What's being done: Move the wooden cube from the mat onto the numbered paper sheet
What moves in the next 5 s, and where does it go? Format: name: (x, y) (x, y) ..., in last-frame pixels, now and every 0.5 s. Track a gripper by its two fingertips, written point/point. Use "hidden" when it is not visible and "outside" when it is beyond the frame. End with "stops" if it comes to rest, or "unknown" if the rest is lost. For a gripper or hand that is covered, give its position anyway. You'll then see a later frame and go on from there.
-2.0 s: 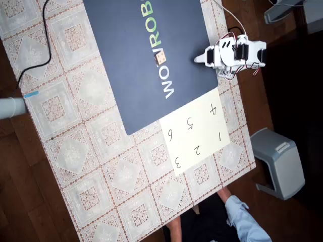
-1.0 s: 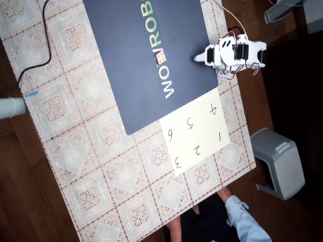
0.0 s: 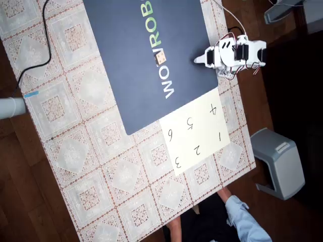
wooden cube: (160, 58) (160, 58) (160, 58) (160, 58) (160, 58) (160, 58) (160, 58) (161, 58) (163, 57) hidden (183, 99)
gripper: (194, 61)/(194, 61) (193, 48)/(192, 48) (169, 17)/(166, 20) (160, 34)/(153, 34) (178, 50)/(164, 47) (170, 59)/(159, 58) (168, 57)/(156, 56) (168, 59)/(158, 59) (170, 60)/(164, 61) (170, 63)/(165, 64) (185, 109)/(182, 114)

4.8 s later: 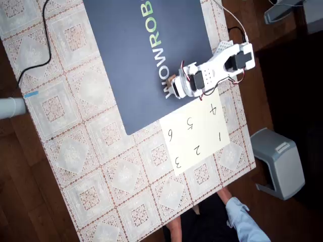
wooden cube: (172, 82) (201, 125) (221, 147) (223, 134) (219, 117) (216, 109) stops
gripper: (175, 86)/(171, 89) (209, 143)/(209, 149) (224, 143)/(224, 150) (227, 134)/(227, 140) (222, 116)/(222, 122) (218, 107)/(218, 113) (218, 110)/(216, 127) (225, 117)/(228, 129) (198, 71)/(198, 71) (195, 60)/(195, 60) (195, 60)/(195, 60)

